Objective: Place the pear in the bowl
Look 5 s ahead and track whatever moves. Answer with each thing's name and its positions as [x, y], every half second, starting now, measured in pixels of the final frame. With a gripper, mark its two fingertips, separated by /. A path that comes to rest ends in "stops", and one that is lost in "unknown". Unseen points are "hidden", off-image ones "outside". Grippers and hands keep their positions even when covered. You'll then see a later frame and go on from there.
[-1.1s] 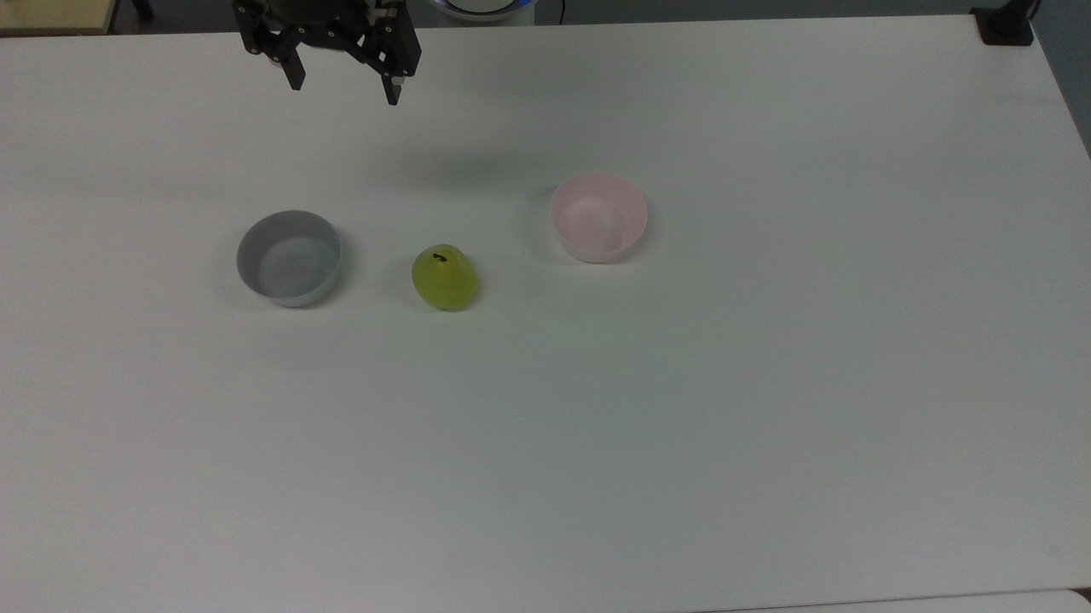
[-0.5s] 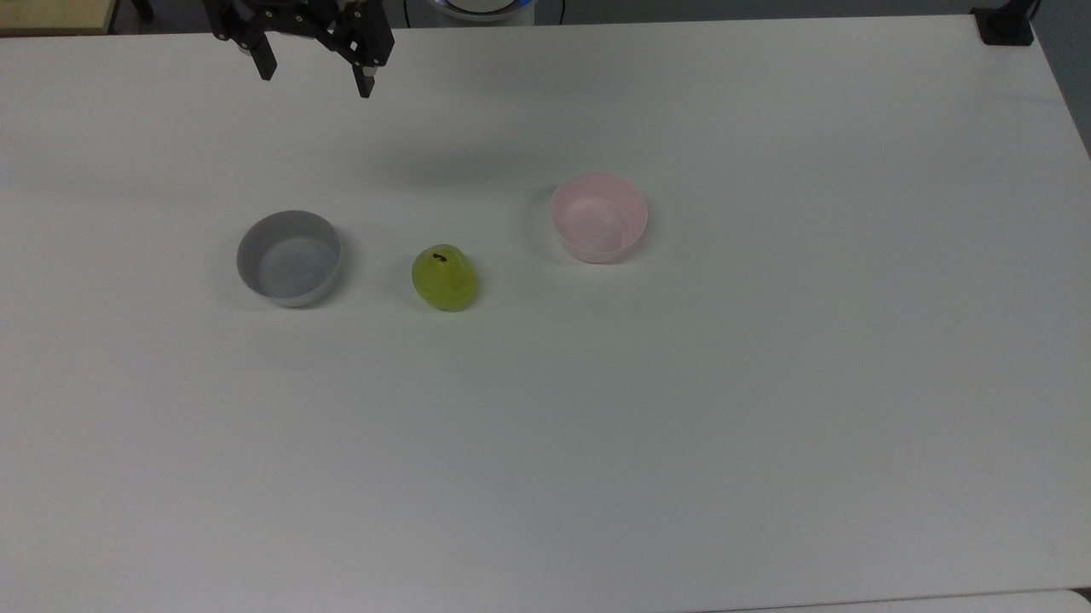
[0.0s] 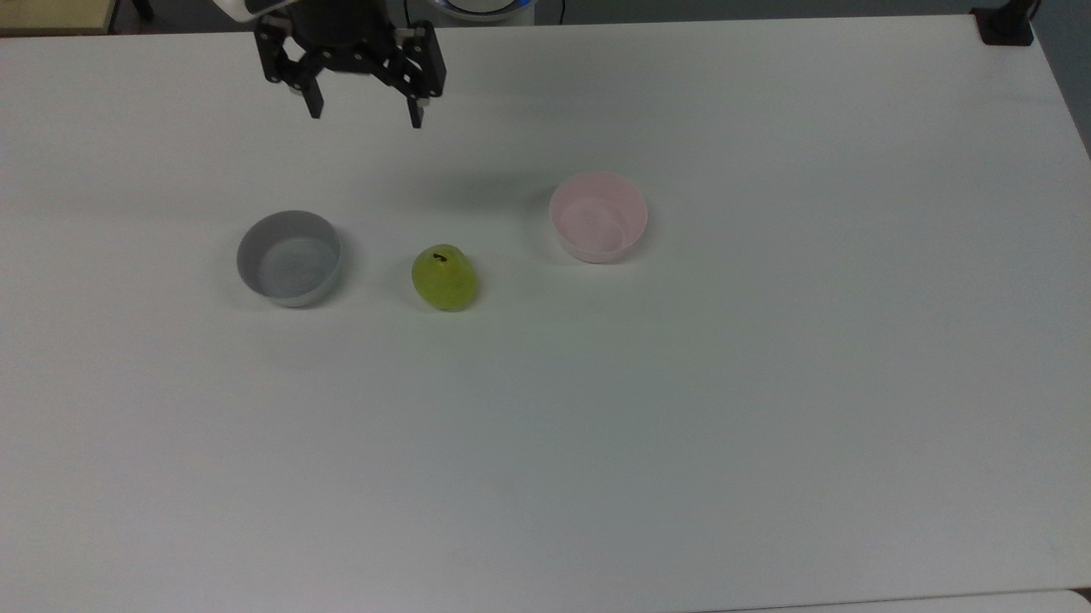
green pear: [445, 278] [445, 278] [445, 278] [445, 278] [444, 278] [432, 265] [425, 221] [557, 207] [631, 197] [628, 206] [603, 213]
gripper: [325, 116]/[416, 123] [387, 213]/[476, 216] [417, 260]/[498, 248] [417, 270]/[488, 249] [414, 291]/[474, 272] [402, 285]/[459, 268] [372, 232]/[442, 217] [553, 213]/[615, 192] [601, 209]/[655, 187] [597, 217]/[646, 197] [578, 227]/[624, 207]

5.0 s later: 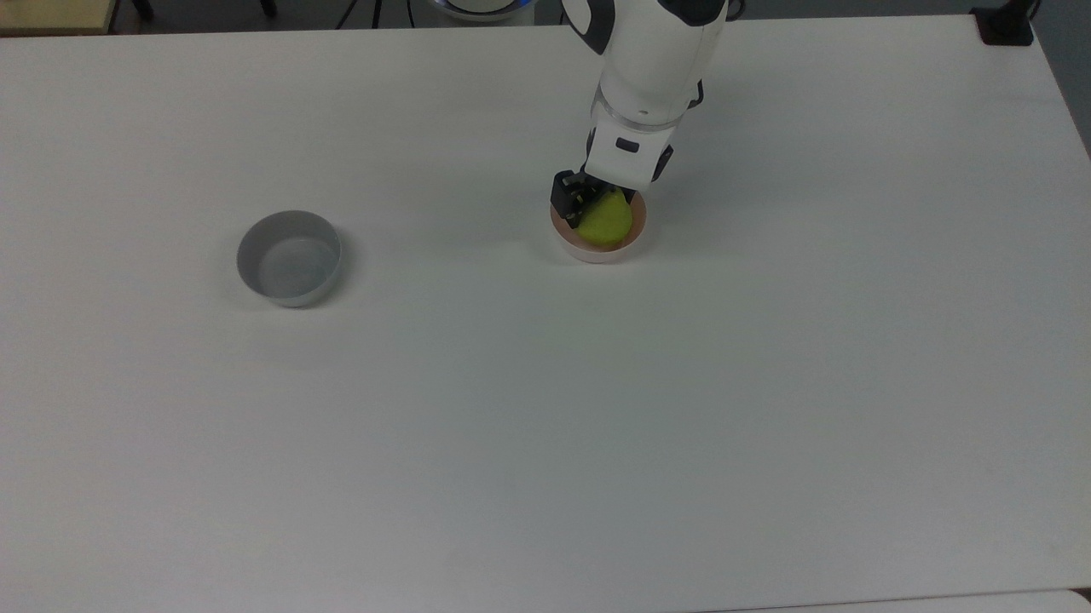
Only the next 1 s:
gripper: [578, 227]/[624, 207] [571, 226]/[631, 201] [556, 193]/[630, 178]

